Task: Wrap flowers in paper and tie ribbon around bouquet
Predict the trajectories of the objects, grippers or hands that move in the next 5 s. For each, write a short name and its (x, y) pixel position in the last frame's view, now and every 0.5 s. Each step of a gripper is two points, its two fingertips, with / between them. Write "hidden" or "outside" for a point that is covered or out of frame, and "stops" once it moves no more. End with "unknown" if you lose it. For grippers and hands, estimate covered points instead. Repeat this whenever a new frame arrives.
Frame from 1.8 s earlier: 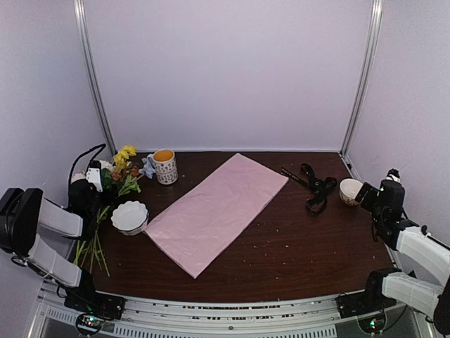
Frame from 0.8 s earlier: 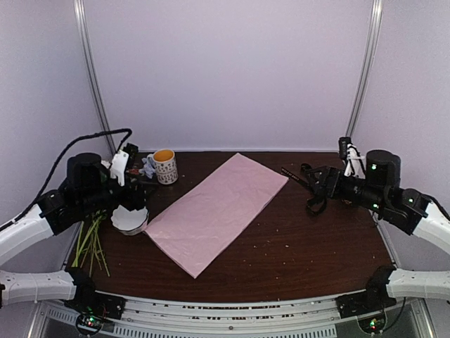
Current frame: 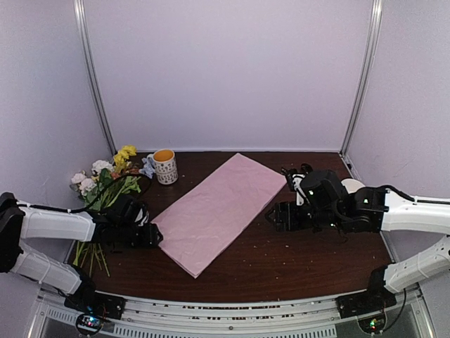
pink and purple wrapping paper: (217, 212) (219, 211) (225, 209) (236, 204) (244, 201) (247, 200) (247, 200) (246, 203) (241, 221) (243, 227) (239, 225)
robot's left gripper: (149, 239)/(162, 237) (153, 237)/(165, 235) (163, 234)/(170, 234) (176, 228)/(186, 230) (191, 220)/(200, 222) (197, 220)/(205, 222) (198, 220)/(205, 223) (190, 216)/(198, 220) (189, 201)/(199, 225) (209, 213)/(216, 235) (208, 216)/(208, 216)
robot's right gripper: (266, 216)/(288, 214) (266, 216)/(289, 215) (261, 218)/(284, 215) (256, 225)/(279, 222) (225, 244)/(240, 226) (223, 253)/(228, 237) (232, 239)/(234, 233) (247, 224)/(247, 224) (264, 204)/(264, 204) (258, 201)/(258, 200) (251, 202)/(257, 189)

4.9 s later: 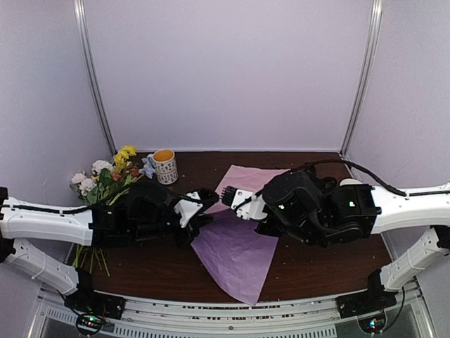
pink and purple wrapping paper: (242, 226) (220, 215) (210, 208) (210, 206) (214, 178) (223, 167) (231, 191) (236, 207) (241, 221) (248, 226) (251, 227)
robot's left gripper: (211, 219)/(211, 219) (162, 199)/(162, 199) (155, 200)/(155, 200) (156, 199)/(156, 199) (166, 195)/(166, 195) (183, 161)/(183, 161) (183, 201)/(183, 201) (183, 216)/(183, 216) (177, 215)/(177, 215) (187, 221)/(192, 218) (165, 211)/(175, 208)
robot's right gripper: (251, 201)/(253, 197) (287, 156)/(314, 145) (248, 226)/(268, 210) (199, 289)/(214, 258) (245, 237)/(245, 236) (275, 195)/(276, 195) (252, 266)/(252, 265) (239, 293)/(240, 290) (260, 251)/(276, 236) (289, 238)/(309, 229) (287, 220)/(305, 212)

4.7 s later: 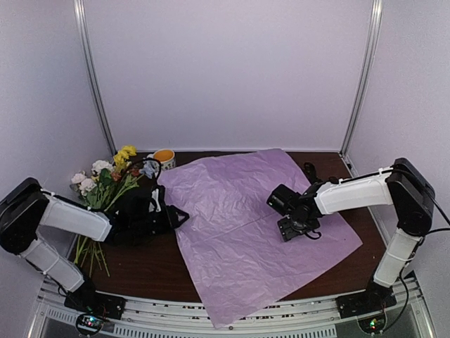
white flower stem: (98, 204) (98, 204) (98, 204) (98, 204) (98, 204) (98, 204) (98, 204) (93, 179) (88, 153) (110, 116) (154, 94)
robot's left gripper: (181, 220)/(188, 216) (168, 208)/(179, 207) (186, 215)/(195, 218) (101, 175)/(112, 171) (84, 201)/(86, 200) (101, 211)/(104, 210) (97, 213)/(100, 212) (100, 213)/(100, 213) (86, 175)/(87, 175) (128, 124)/(129, 124) (176, 114)/(176, 114)
robot's right gripper: (288, 232)/(308, 224) (290, 220)/(308, 210) (285, 221)/(303, 213) (281, 209)/(299, 203) (279, 209)/(296, 201) (278, 208)/(295, 200) (278, 208)/(295, 199) (278, 208)/(295, 199) (281, 205)/(298, 196) (230, 178)/(245, 168) (174, 154)/(184, 149)

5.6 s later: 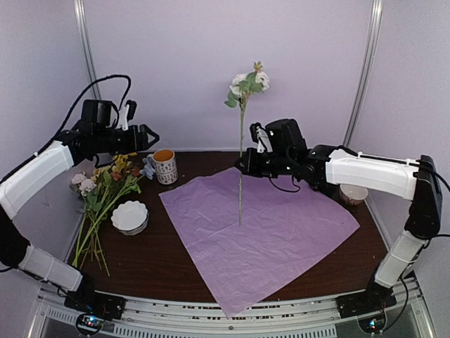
white flower stem: (243, 130) (254, 191) (253, 196) stops
blue flower stem: (115, 203) (115, 203) (115, 203) (114, 203) (113, 204) (110, 181) (106, 150) (108, 111) (112, 106) (122, 102) (156, 104)
orange rose stem: (109, 203) (109, 203) (109, 203) (109, 203) (108, 204) (108, 192) (108, 175) (125, 156) (153, 181) (176, 200) (176, 200)
robot's left gripper: (145, 142)/(159, 139) (104, 187)/(116, 184) (104, 204)/(109, 203) (107, 209)/(109, 210) (103, 210)/(108, 211) (106, 212)/(107, 213) (102, 176)/(103, 176) (117, 117)/(118, 117) (102, 113)/(103, 113) (147, 123)/(148, 123) (176, 115)/(176, 115)
robot's right gripper: (235, 166)/(236, 166) (248, 210)/(255, 212) (253, 196)/(266, 198) (257, 201)/(270, 202) (258, 202)/(271, 203) (258, 203)/(271, 203) (261, 206)/(274, 205) (209, 177)/(221, 172) (161, 166)/(172, 159) (161, 167)/(177, 156) (167, 158)/(175, 155)

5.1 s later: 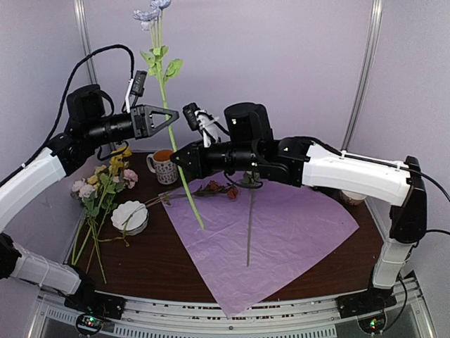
blue flower stem: (166, 104) (248, 145) (256, 181) (261, 204) stops
orange rose stem: (176, 200) (176, 200) (176, 200) (175, 198) (173, 173) (175, 123) (183, 94) (201, 108) (219, 123) (230, 146) (239, 173)
robot's left gripper: (178, 116)/(178, 116) (164, 160)/(176, 163) (151, 187)/(163, 197) (157, 200)/(163, 206) (158, 194)/(159, 194) (163, 131)/(163, 131) (189, 108)/(189, 108) (195, 107)/(195, 108) (188, 127)/(199, 128) (141, 164)/(156, 162) (131, 172)/(146, 170)
robot's right gripper: (174, 156)/(175, 156) (240, 181)/(240, 181) (252, 218)/(257, 220) (257, 210)/(271, 213) (262, 207)/(276, 209) (240, 169)/(253, 167) (180, 148)/(194, 143) (184, 143)/(184, 143) (218, 163)/(219, 163) (248, 221)/(248, 221) (254, 228)/(258, 232)

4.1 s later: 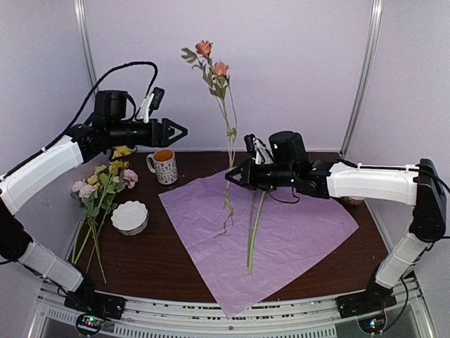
orange rose stem: (224, 127) (233, 153) (241, 180) (247, 201) stops
yellow flower stem: (101, 200) (101, 200) (101, 200) (101, 200) (101, 200) (100, 200) (95, 180) (99, 123) (148, 98) (188, 104) (251, 144)
robot's left gripper: (175, 132)/(187, 132) (141, 165)/(156, 163) (127, 172)/(142, 170) (98, 188)/(104, 187) (95, 198)/(102, 199) (101, 204)/(104, 204) (97, 187)/(97, 187) (96, 137)/(97, 137) (163, 103)/(164, 103) (194, 105)/(194, 105) (174, 107)/(189, 107)
robot's right gripper: (227, 177)/(227, 177) (248, 221)/(248, 221) (254, 225)/(261, 231) (264, 206)/(273, 212) (266, 207)/(277, 210) (265, 212)/(276, 215) (265, 210)/(276, 213) (261, 198)/(272, 199) (201, 141)/(214, 136) (195, 148)/(198, 146) (243, 152)/(244, 152)

